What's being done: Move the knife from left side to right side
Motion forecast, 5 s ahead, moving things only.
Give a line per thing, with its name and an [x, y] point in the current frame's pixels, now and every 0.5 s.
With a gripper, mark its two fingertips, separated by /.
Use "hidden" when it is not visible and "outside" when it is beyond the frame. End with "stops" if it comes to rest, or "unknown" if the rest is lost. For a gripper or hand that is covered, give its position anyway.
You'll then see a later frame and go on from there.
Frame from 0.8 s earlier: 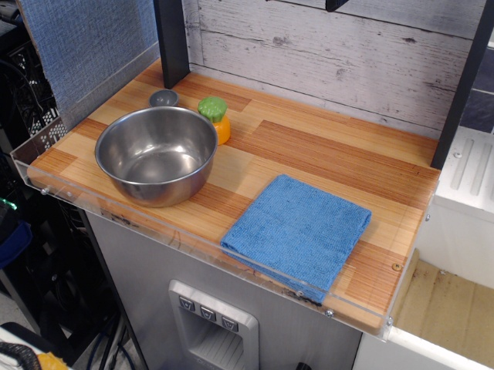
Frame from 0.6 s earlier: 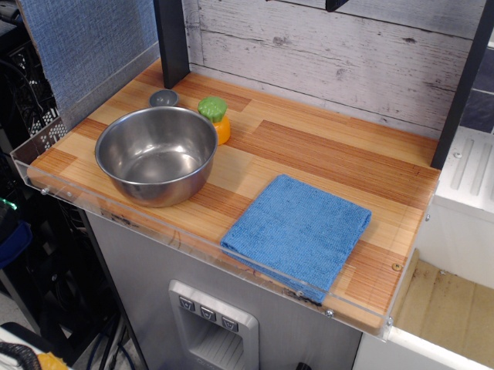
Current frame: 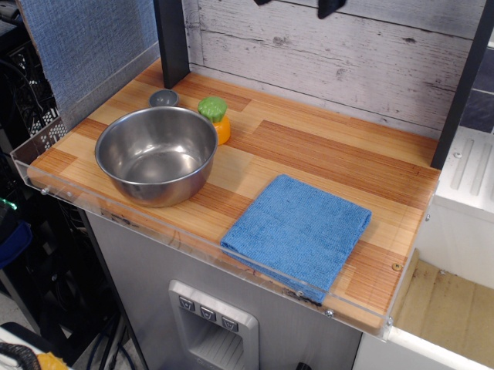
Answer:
grey spoon with blue handle: [150, 113] [150, 113] [150, 113] [150, 113] [150, 113] [150, 113] [150, 113] [150, 113] [135, 107] [129, 76] [170, 41]
black robot gripper: [260, 4]/[323, 17] [162, 5]/[227, 16] [98, 14]/[157, 23] [88, 36]/[132, 45] [95, 68]/[137, 78] [108, 100]/[150, 111] [122, 112]/[154, 120] [133, 118]/[155, 124] [118, 116]/[138, 122] [110, 87]/[133, 93] [149, 51]/[175, 58]

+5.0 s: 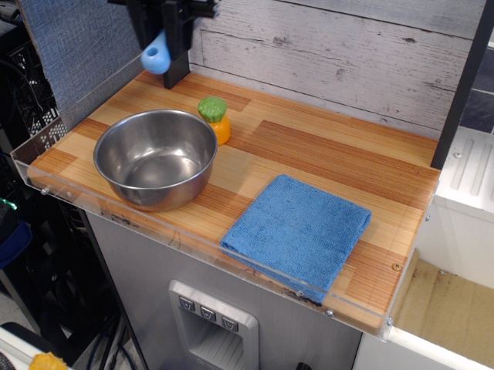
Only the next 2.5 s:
grey spoon with blue handle: [170, 41] [203, 102] [250, 169] [290, 213] [296, 222] [296, 224]
black robot gripper: [149, 51]/[175, 58] [182, 113]/[211, 121] [229, 180]/[257, 190] [269, 224]/[295, 236] [246, 188]/[291, 204] [217, 146]/[279, 166]

